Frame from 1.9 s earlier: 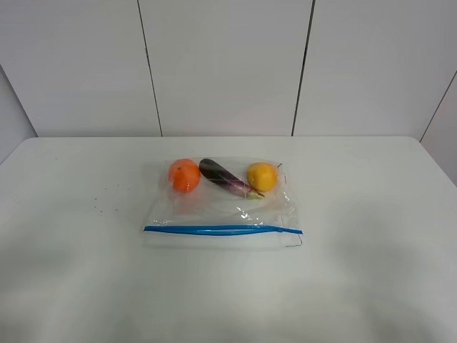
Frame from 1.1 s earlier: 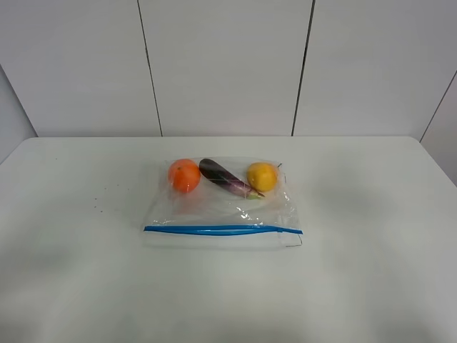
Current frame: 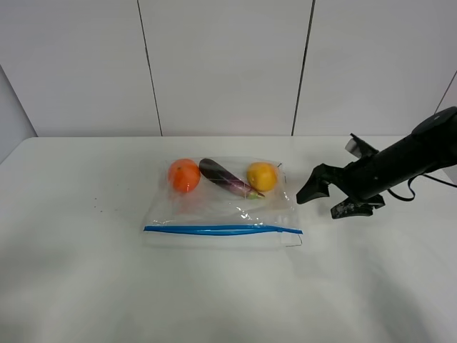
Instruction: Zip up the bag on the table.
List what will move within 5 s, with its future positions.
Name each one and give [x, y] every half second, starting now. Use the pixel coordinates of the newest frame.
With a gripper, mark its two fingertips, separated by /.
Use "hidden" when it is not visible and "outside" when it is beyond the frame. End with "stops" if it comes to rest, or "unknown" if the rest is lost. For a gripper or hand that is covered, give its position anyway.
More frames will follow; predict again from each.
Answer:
clear zip bag with blue zipper: [223, 199] [223, 199] [223, 199] [223, 199] [223, 199] [221, 192] [219, 188] [218, 184] [218, 176] stops
orange: [184, 175] [184, 175] [184, 175] [184, 175] [184, 175] [184, 171] [185, 169] [186, 167] stops
right gripper: [298, 202]/[332, 216] [282, 202]/[309, 219] [272, 204]/[296, 222] [272, 208]/[297, 226] [271, 212]/[289, 226] [276, 216]/[280, 220] [275, 208]/[278, 212] [274, 200]/[276, 204] [274, 190]/[276, 194] stops

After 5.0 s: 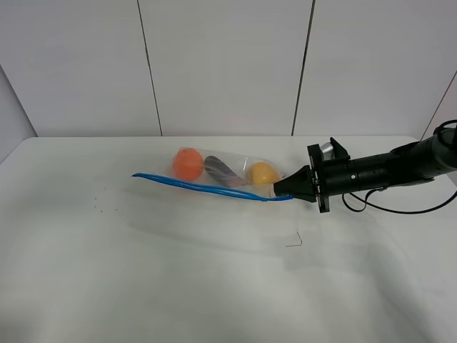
left gripper: outside outside [62, 42]/[94, 104] [104, 71]/[129, 127] [174, 118]/[186, 165] [242, 164]/[242, 202] [249, 169]/[248, 206] [255, 175]/[253, 208] [261, 180]/[257, 208] [266, 186]/[263, 208] [269, 191]/[269, 204]

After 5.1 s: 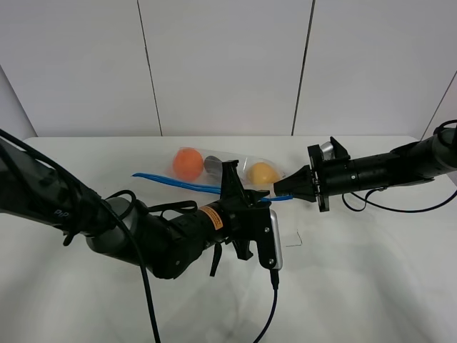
left gripper: [270, 192]/[270, 204] [270, 194]/[271, 201] [270, 194]/[271, 201] [264, 190]/[264, 196] [246, 177]/[246, 183] [227, 172]/[227, 178] [197, 174]/[198, 180] [167, 175]/[168, 180] [142, 167]/[144, 173] [121, 162]/[130, 187] [107, 168]/[126, 190]

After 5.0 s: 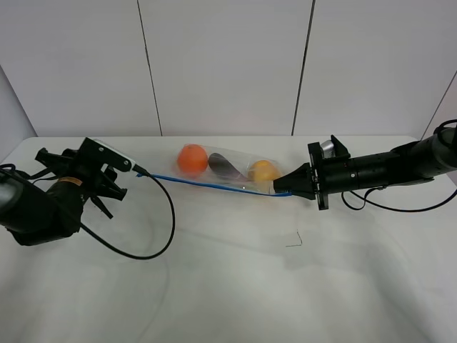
left gripper: [107, 168]/[126, 191] [100, 165]/[117, 178] [109, 164]/[128, 177] [117, 158]/[126, 170] [109, 150]/[123, 169] [37, 195]/[78, 193] [19, 209]/[65, 207] outside outside outside outside

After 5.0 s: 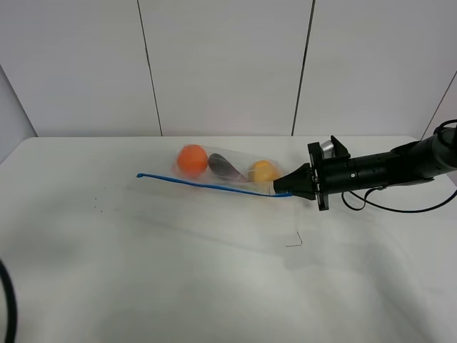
clear zip bag with blue zipper: [219, 172] [219, 173] [219, 177] [219, 190] [219, 196] stops
purple eggplant: [228, 169] [228, 170] [228, 172] [230, 178] stops
right gripper: [273, 186]/[275, 190] [273, 186]/[275, 191] [271, 178]/[278, 197] [298, 169]/[322, 184] [337, 185]/[368, 197] [385, 220]/[417, 230] [431, 279]/[456, 287] outside outside outside outside

